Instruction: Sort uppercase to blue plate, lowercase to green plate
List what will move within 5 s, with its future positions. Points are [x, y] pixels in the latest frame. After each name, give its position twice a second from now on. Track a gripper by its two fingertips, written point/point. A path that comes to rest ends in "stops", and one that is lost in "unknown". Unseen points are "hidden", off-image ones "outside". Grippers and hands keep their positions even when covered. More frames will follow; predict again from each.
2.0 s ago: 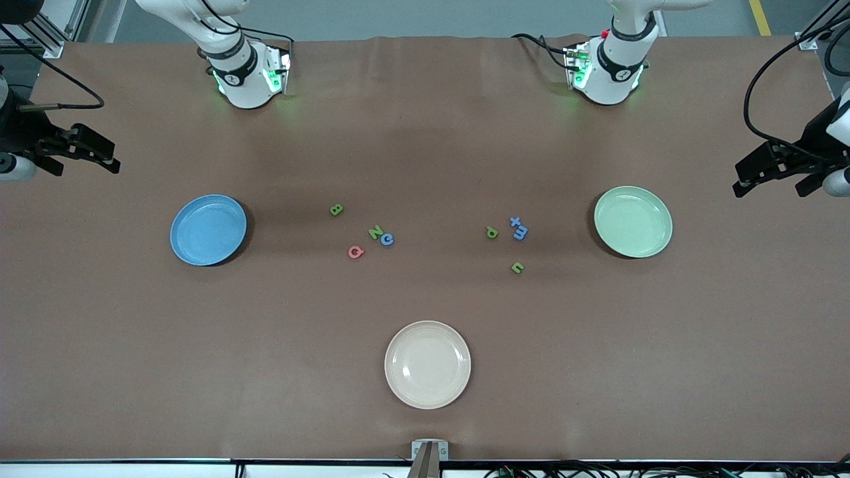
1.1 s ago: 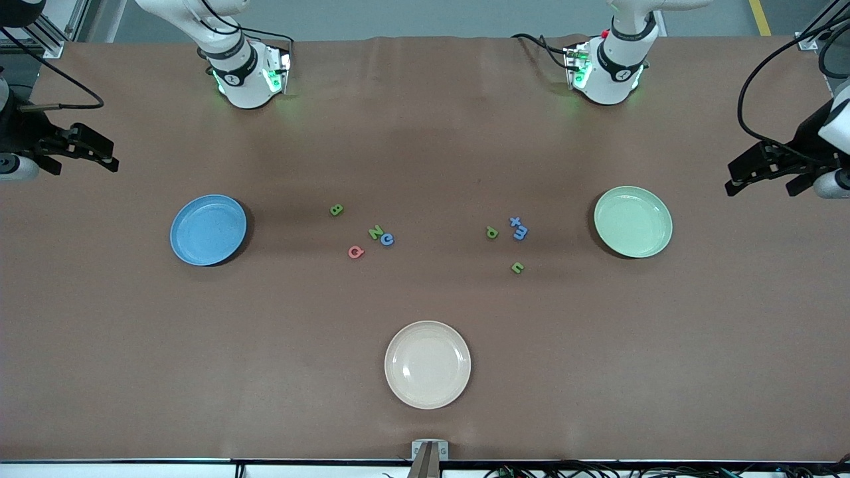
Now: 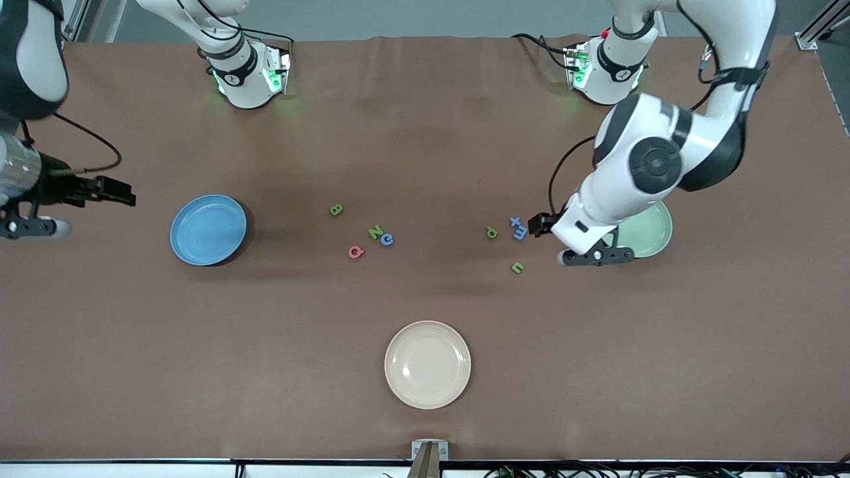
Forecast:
robot's left gripper: [538, 233]/[579, 232] [508, 260]/[544, 254] [503, 269]/[536, 264] [503, 270]/[531, 267] [505, 272]/[530, 268] [508, 272]/[527, 269] [508, 273]/[524, 270] [511, 275]/[523, 272] [536, 265]/[548, 262] [588, 232]/[601, 232] [604, 223]/[616, 224]
robot's right gripper: [86, 201]/[132, 200] [118, 227]/[161, 234] [169, 238]/[205, 254] [234, 236]/[261, 257] [263, 218]/[286, 241] [299, 204]/[322, 225] [313, 203]/[337, 223] [323, 203]/[344, 221] [329, 208]/[341, 218] [324, 208]/[331, 214] [256, 208]/[265, 212]

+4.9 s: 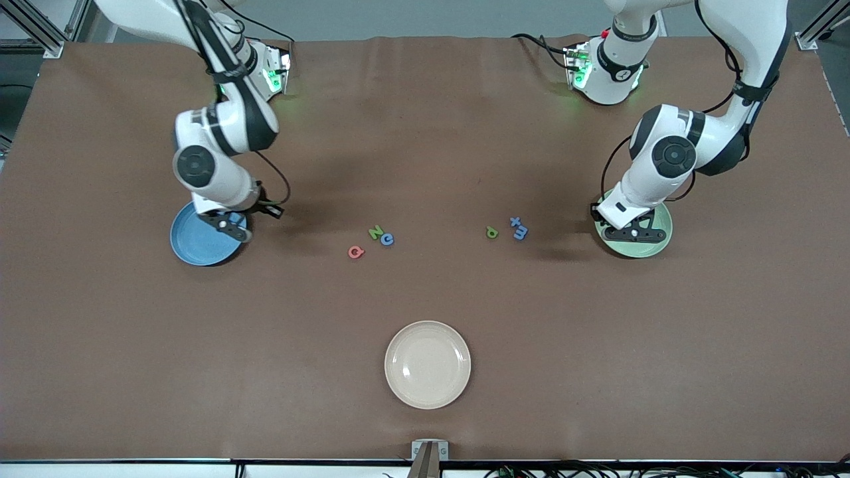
robot's left gripper: [602, 224]/[615, 225] [608, 220]/[620, 221] [616, 218]/[628, 220] [600, 216]/[631, 222] [546, 225]/[581, 229] [496, 229]/[531, 235] [479, 227]/[513, 232] [477, 228]/[505, 232] [480, 231]/[503, 234] [483, 234]/[499, 236] [486, 235]/[496, 237]
robot's right gripper: [267, 207]/[275, 212] [196, 212]/[206, 215] [183, 215]/[198, 220] [193, 211]/[223, 226] [246, 210]/[270, 231] [299, 215]/[320, 240] [323, 234]/[336, 261] [333, 244]/[342, 272] [349, 244]/[357, 271] [353, 244]/[360, 267] [355, 248]/[360, 264]

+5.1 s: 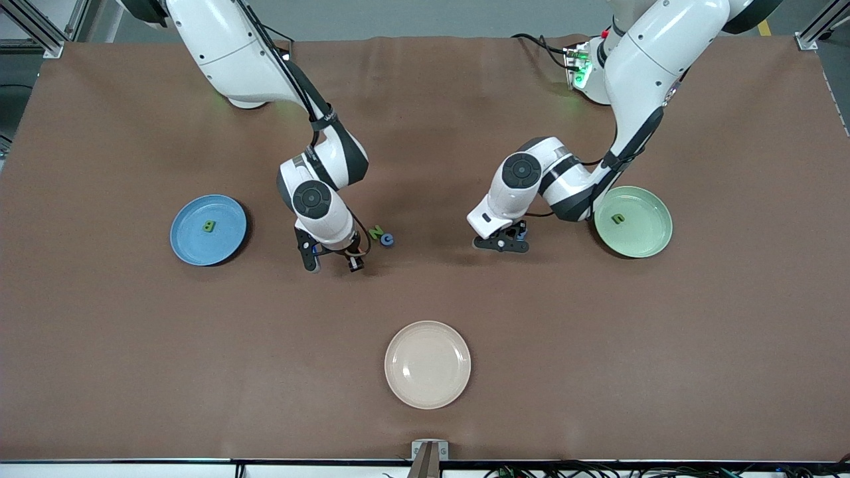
red letter Q: [355, 252] hidden hidden hidden hidden [230, 230] hidden [230, 230] stops
robot's left gripper: [486, 236]/[496, 237] [497, 239]/[508, 240] [541, 234]/[553, 235] [596, 220]/[608, 222] [627, 213]/[638, 216] [627, 211]/[643, 214] [606, 209]/[641, 218] [571, 215]/[607, 217] [517, 212]/[552, 208] [496, 218]/[528, 210] [501, 219]/[531, 209]
robot's right gripper: [355, 248]/[360, 263] [351, 247]/[356, 258] [292, 232]/[300, 242] [242, 219]/[252, 228] [216, 217]/[227, 226] [211, 217]/[236, 237] [280, 212]/[298, 241] [330, 212]/[342, 242] [362, 209]/[373, 238] [369, 217]/[379, 245] [369, 219]/[378, 245]

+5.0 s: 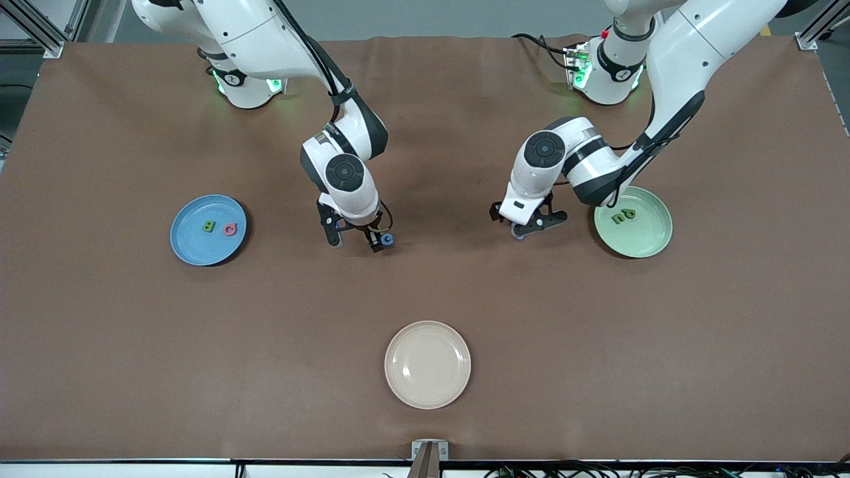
robot's left gripper: [501, 219]/[531, 209] [501, 221]/[526, 212] [503, 226]/[523, 219] [508, 226]/[517, 223] [509, 230]/[518, 227] [539, 219]/[549, 215] [582, 207]/[592, 205] [606, 205]/[616, 204] [628, 207]/[638, 206] [641, 213]/[651, 212] [639, 214]/[657, 213]
robot's right gripper: [369, 219]/[378, 245] [371, 222]/[379, 245] [373, 222]/[381, 243] [373, 224]/[380, 242] [373, 225]/[380, 241] [372, 226]/[379, 243] [367, 233]/[374, 249] [368, 232]/[375, 249] [370, 231]/[377, 247] [373, 234]/[377, 244] [348, 233]/[354, 243]

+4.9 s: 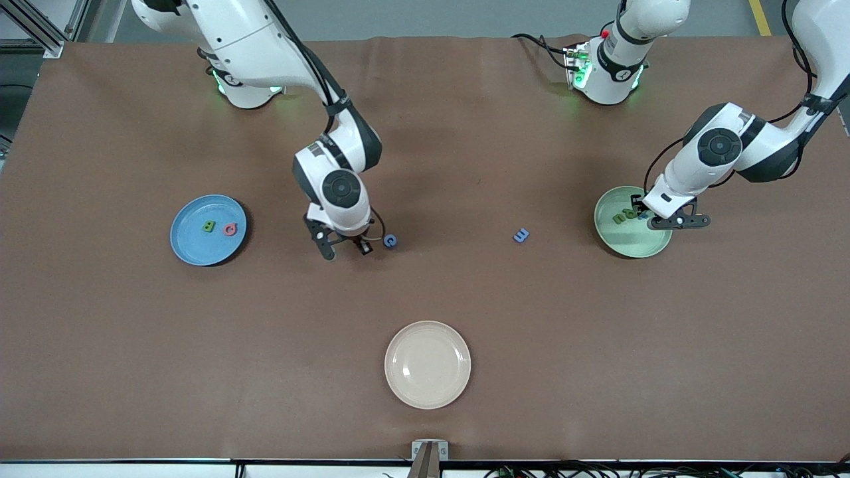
robot's left gripper: [640, 213]/[655, 213] [617, 217]/[653, 217] [554, 223]/[588, 217] [515, 230]/[541, 211] [514, 237]/[538, 217] [508, 243]/[532, 224] [511, 245]/[529, 229] [513, 243]/[523, 235] [514, 246]/[524, 238] [538, 237]/[550, 230] [594, 220]/[608, 216]
robot's right gripper: [356, 234]/[362, 244] [293, 217]/[301, 226] [224, 207]/[235, 214] [201, 210]/[212, 217] [187, 206]/[216, 226] [198, 205]/[226, 229] [223, 205]/[248, 232] [242, 208]/[265, 238] [249, 214]/[271, 245] [258, 216]/[278, 246] [275, 218]/[294, 249]

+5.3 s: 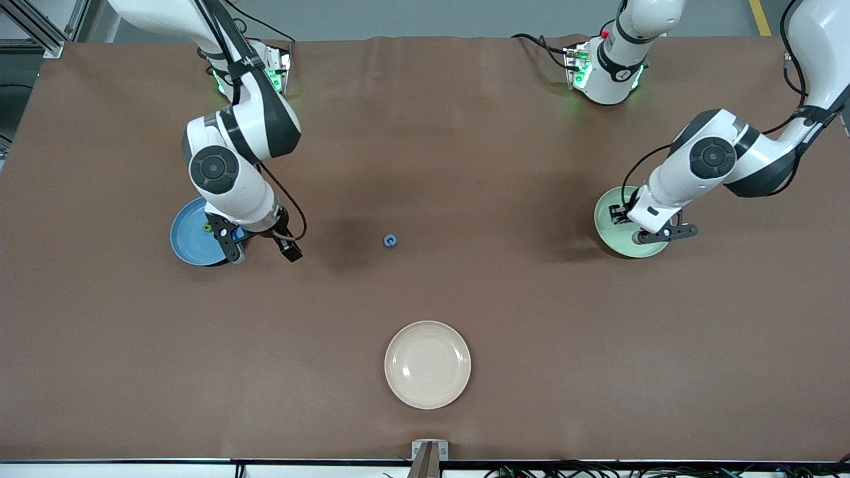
robot's left gripper: [617, 221]/[632, 219] [633, 230]/[648, 229] [638, 234]/[653, 233] [631, 233]/[665, 232] [633, 235]/[667, 233] [631, 234]/[665, 234] [627, 226]/[661, 229] [652, 229]/[691, 230] [705, 224]/[751, 222] [739, 202]/[790, 199] [743, 202]/[795, 199]
robot's right gripper: [280, 221]/[298, 253] [293, 222]/[309, 254] [305, 228]/[319, 260] [322, 233]/[335, 265] [339, 238]/[351, 271] [356, 248]/[365, 281] [380, 230]/[391, 260] [386, 224]/[397, 253] stops

